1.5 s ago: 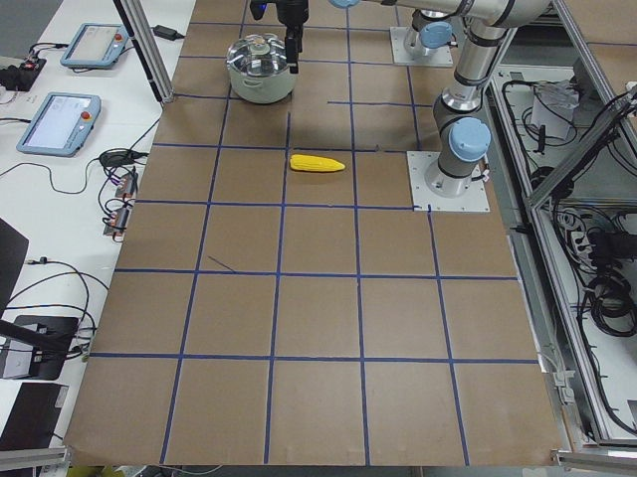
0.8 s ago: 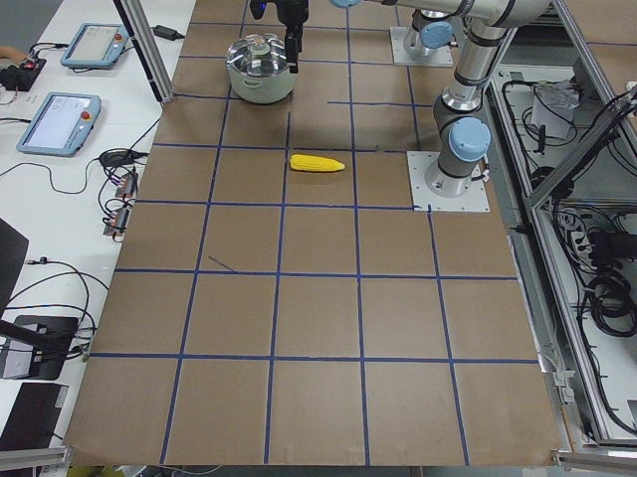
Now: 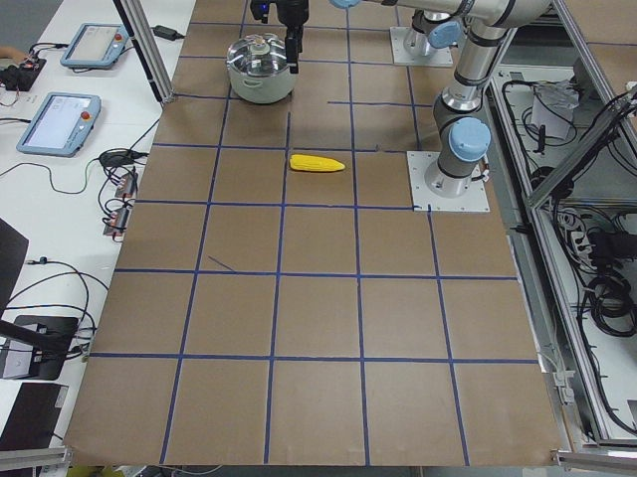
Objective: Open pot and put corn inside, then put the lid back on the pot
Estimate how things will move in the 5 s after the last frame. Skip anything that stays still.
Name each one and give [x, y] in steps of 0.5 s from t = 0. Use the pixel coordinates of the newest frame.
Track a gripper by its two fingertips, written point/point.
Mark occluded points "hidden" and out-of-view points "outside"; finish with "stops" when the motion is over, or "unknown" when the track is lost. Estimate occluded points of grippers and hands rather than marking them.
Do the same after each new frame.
glass pot lid: [259, 54] [259, 54] [259, 54] [259, 54] [259, 53] [260, 49] [264, 37] [272, 23] [280, 8] stops
robot's left gripper: [295, 74]/[299, 54] [295, 74]/[298, 55] [295, 74]/[299, 55] [295, 74]/[299, 55] [295, 74]/[299, 55] [295, 73]/[299, 54] [295, 73]/[299, 53] [296, 87]/[300, 67] [292, 136]/[298, 115] [302, 165]/[306, 145] [306, 171]/[310, 151]
robot's right gripper: [266, 26]/[267, 13] [259, 47]/[260, 34] [259, 53]/[260, 40] [257, 53]/[257, 39] [259, 55]/[258, 42] [263, 49]/[263, 41] [267, 32]/[267, 23] [275, 10]/[274, 2] outside outside [287, 3]/outside

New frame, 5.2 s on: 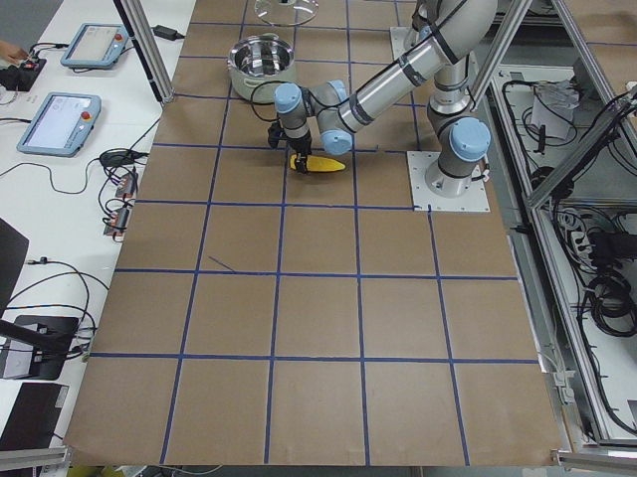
glass pot lid: [286, 8] [286, 7] [286, 6] hidden hidden hidden hidden hidden hidden [256, 47] [259, 52]
yellow corn cob: [317, 163] [303, 143] [290, 122] [275, 94] [258, 60] [255, 58] [260, 66] stops
robot's left gripper: [306, 173]/[309, 154] [302, 165]/[304, 156] [281, 130]/[282, 124] [258, 83]/[259, 78] [244, 54]/[246, 49] [246, 60]/[248, 53] [240, 61]/[245, 44] [237, 66]/[244, 47] [275, 74]/[282, 55] [293, 77]/[298, 57] [297, 77]/[301, 58]
robot's right gripper: [287, 4]/outside [287, 5]/outside [287, 3]/outside outside outside outside outside [278, 9]/[279, 1] [263, 33]/[263, 25] [258, 46]/[258, 38] [260, 51]/[259, 43]

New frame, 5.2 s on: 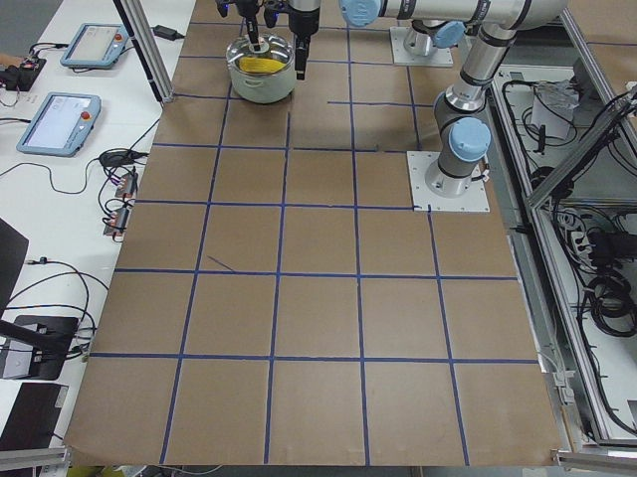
robot's right gripper: [260, 51]/[260, 43] [261, 52]/[260, 44] [261, 52]/[261, 44] [262, 52]/[262, 44] [262, 52]/[262, 44] [260, 52]/[260, 40] [260, 32]/[260, 18] [281, 11]/outside [280, 4]/outside stops

